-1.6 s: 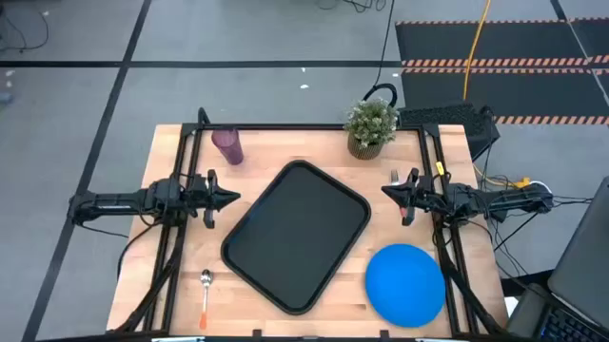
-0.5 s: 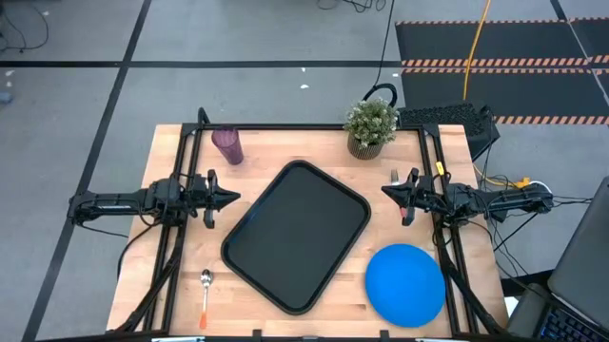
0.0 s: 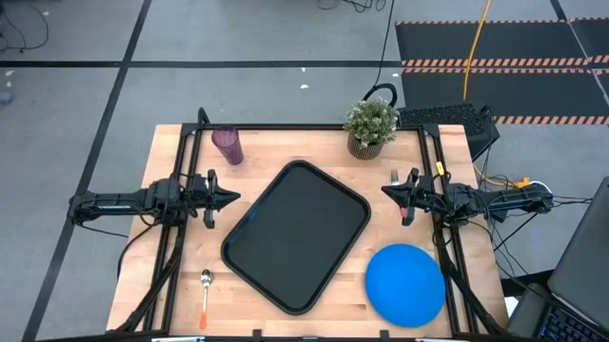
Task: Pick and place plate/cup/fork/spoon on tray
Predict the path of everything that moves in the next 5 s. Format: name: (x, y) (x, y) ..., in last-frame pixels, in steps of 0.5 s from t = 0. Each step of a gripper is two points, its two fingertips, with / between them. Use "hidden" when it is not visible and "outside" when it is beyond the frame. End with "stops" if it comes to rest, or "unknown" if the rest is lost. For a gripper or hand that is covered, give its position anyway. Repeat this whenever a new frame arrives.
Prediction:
robot's left gripper: (241, 196)/(241, 197) (240, 196)/(240, 196) (240, 195)/(240, 196) (240, 195)/(240, 195) (225, 179)/(225, 180) (235, 173)/(235, 173) (252, 175)/(252, 176) stops
robot's right gripper: (382, 190)/(382, 190) (382, 190)/(382, 190) (382, 190)/(382, 190) (382, 190)/(382, 190) (383, 183)/(384, 179) (364, 197)/(367, 184) (358, 188)/(362, 177) (356, 193)/(360, 183) (354, 193)/(358, 183) (350, 196)/(357, 183) (356, 206)/(362, 196)

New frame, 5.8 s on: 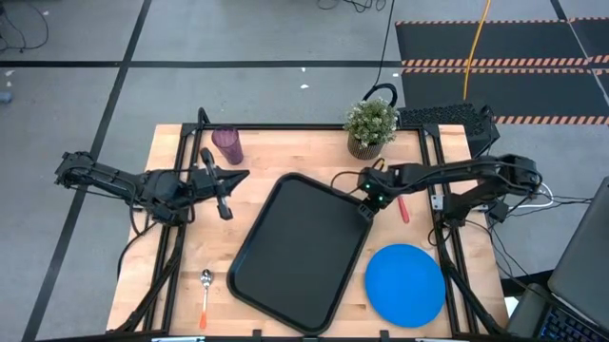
black tray: (300, 254) (301, 247) (299, 239) (299, 234) stops
robot's left gripper: (250, 171)/(250, 172) (248, 164)/(248, 164) (246, 163)/(247, 163) (228, 162)/(228, 163) (214, 171)/(214, 171) (214, 179)/(215, 180) stops
robot's right gripper: (365, 208)/(366, 207) (365, 198)/(365, 197) (369, 208)/(371, 208) (376, 214)/(377, 214) (375, 235)/(376, 235) (370, 232)/(382, 233) (366, 209)/(378, 205) (356, 203)/(366, 198) (359, 206)/(365, 204) (362, 217)/(364, 217) (362, 223)/(364, 223)

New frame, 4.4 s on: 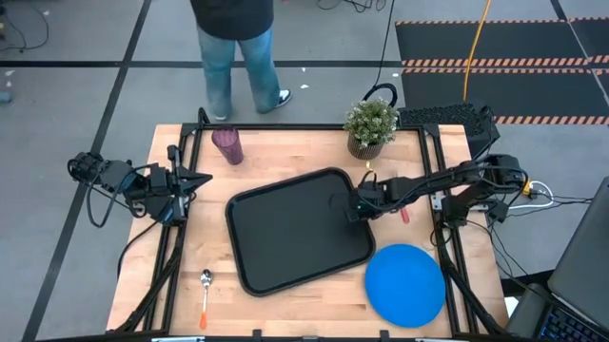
robot's right gripper: (361, 214)/(363, 214) (362, 222)/(364, 222) (361, 228)/(363, 228) (365, 230)/(366, 230) (365, 228)/(366, 228) (365, 228)/(366, 228) (364, 225)/(366, 225) (360, 223)/(368, 221) (388, 243)/(396, 242) (405, 257)/(415, 256) (412, 254)/(420, 249)

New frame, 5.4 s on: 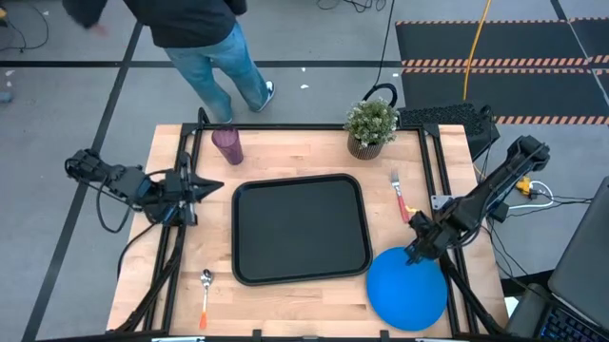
blue plate: (406, 288) (403, 294) (401, 293) (391, 283) (360, 255) (323, 233) (306, 231) stops
robot's left gripper: (225, 184)/(226, 185) (234, 195)/(234, 195) (233, 200)/(233, 200) (233, 199)/(233, 200) (233, 199)/(233, 200) (233, 199)/(233, 199) (233, 200)/(233, 201) (232, 206)/(232, 207) (231, 211)/(231, 212) stops
robot's right gripper: (414, 252)/(420, 247) (418, 262)/(420, 260) (420, 263)/(420, 263) (423, 260)/(423, 260) (398, 235)/(398, 235) (354, 224)/(354, 224) (334, 211)/(334, 211) (326, 206)/(330, 202) (322, 205)/(327, 199) (322, 232)/(325, 224) (351, 217)/(356, 210)

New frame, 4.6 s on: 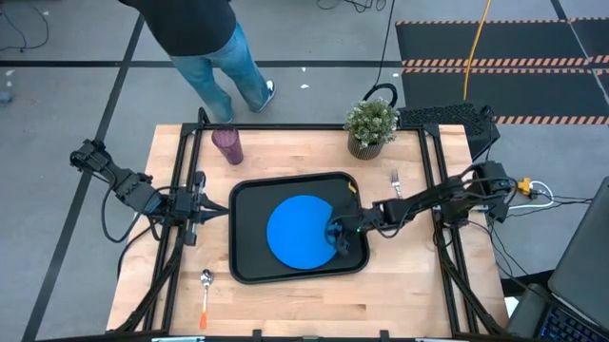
robot's left gripper: (232, 212)/(232, 213) (232, 212)/(232, 213) (232, 213)/(232, 214) (232, 213)/(232, 214) (232, 213)/(232, 214) (232, 213)/(232, 214) (232, 217)/(232, 218) (232, 219)/(232, 219) (233, 202)/(233, 202) (235, 198)/(235, 199) (240, 199)/(240, 200)
robot's right gripper: (323, 230)/(325, 222) (354, 219)/(359, 212) (356, 233)/(361, 226) (344, 225)/(349, 217) (349, 248)/(352, 239) (346, 256)/(347, 247) (336, 259)/(338, 251) (351, 260)/(352, 250) (358, 260)/(359, 250) (349, 253)/(349, 243) (343, 248)/(344, 239)

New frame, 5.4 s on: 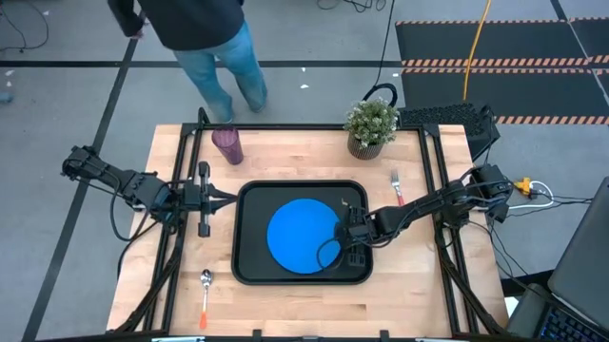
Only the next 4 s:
robot's left gripper: (241, 198)/(241, 198) (241, 198)/(241, 198) (241, 198)/(241, 198) (232, 167)/(233, 168) (234, 162)/(235, 164) (241, 159)/(246, 165) (231, 146)/(235, 152) (219, 144)/(223, 148) (223, 146)/(227, 151)
robot's right gripper: (341, 244)/(342, 235) (339, 245)/(339, 235) (335, 245)/(335, 235) (342, 239)/(343, 230) (327, 215)/(329, 205) (341, 221)/(342, 210) (354, 223)/(353, 212) stops

